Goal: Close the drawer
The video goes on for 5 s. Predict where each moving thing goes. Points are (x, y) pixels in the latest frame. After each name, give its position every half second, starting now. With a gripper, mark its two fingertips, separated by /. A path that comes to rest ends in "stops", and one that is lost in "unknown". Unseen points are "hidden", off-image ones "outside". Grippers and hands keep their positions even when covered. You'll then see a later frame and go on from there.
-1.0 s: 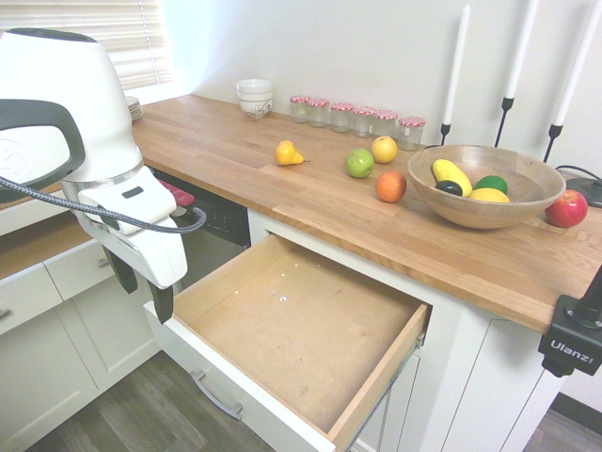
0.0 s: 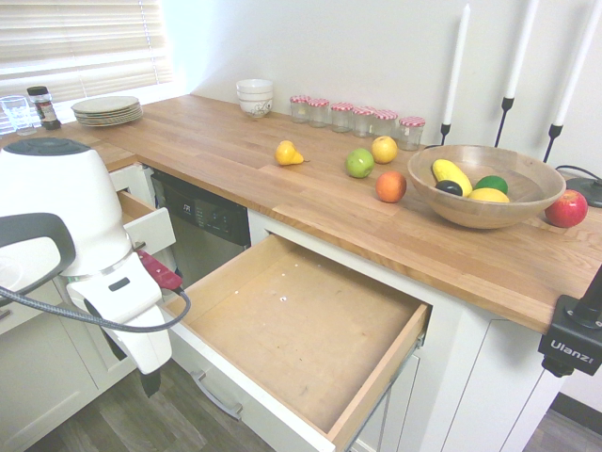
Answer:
white wooden drawer with metal handle: (288, 341) (288, 341) (288, 341) (288, 341) (288, 341) (288, 341) (289, 339) (303, 330) (319, 320) (328, 310) (335, 301)
white robot gripper with black fingers: (121, 359)/(150, 395) (142, 392)/(171, 421) (162, 425)/(192, 447) (174, 421)/(205, 450) (176, 411)/(208, 447) (182, 411)/(214, 446) (193, 402)/(226, 437) (214, 379)/(248, 412) (237, 352)/(272, 382) (254, 331)/(289, 360) (269, 313)/(305, 340)

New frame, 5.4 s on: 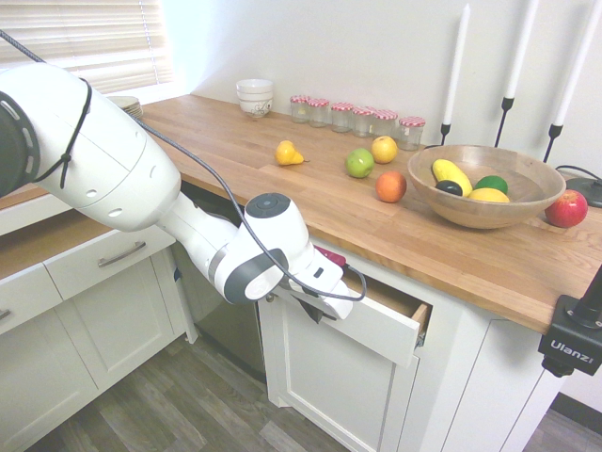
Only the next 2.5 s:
white robot gripper with black fingers: (281, 298)/(318, 323) (287, 288)/(323, 312) (292, 278)/(329, 301) (291, 274)/(328, 297) (260, 292)/(296, 318) (220, 298)/(257, 326)

